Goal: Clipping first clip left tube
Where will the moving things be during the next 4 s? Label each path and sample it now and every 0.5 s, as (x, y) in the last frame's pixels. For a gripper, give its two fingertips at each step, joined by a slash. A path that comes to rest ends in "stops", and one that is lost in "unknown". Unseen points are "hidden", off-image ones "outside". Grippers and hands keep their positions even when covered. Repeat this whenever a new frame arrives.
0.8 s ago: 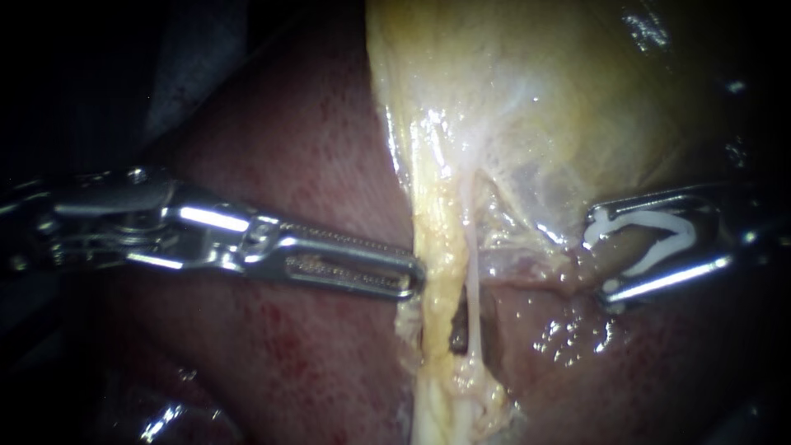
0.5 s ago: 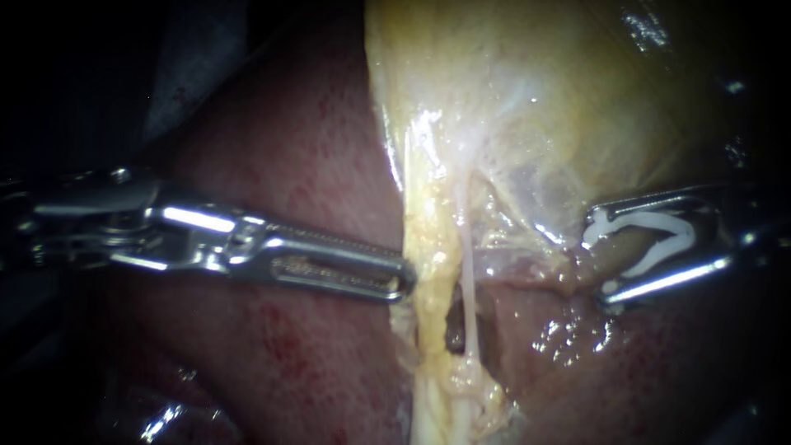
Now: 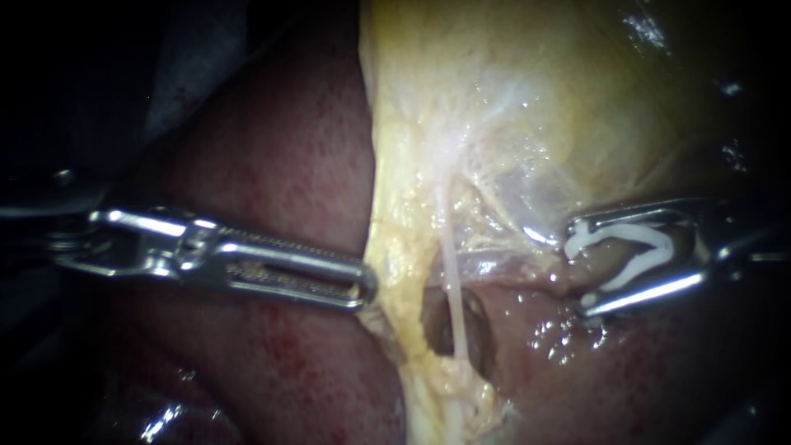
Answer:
white surgical clip: (617, 260) (536, 307) (468, 342) (435, 346) (413, 366) (407, 371) (402, 373) stops
right gripper: (567, 227)/(578, 313) (489, 278)/(491, 361) (428, 316)/(424, 398) (395, 320)/(397, 398) (372, 337)/(372, 412) (368, 346)/(367, 412) (363, 356)/(362, 406) (359, 366)/(359, 384) (361, 366)/(361, 384)

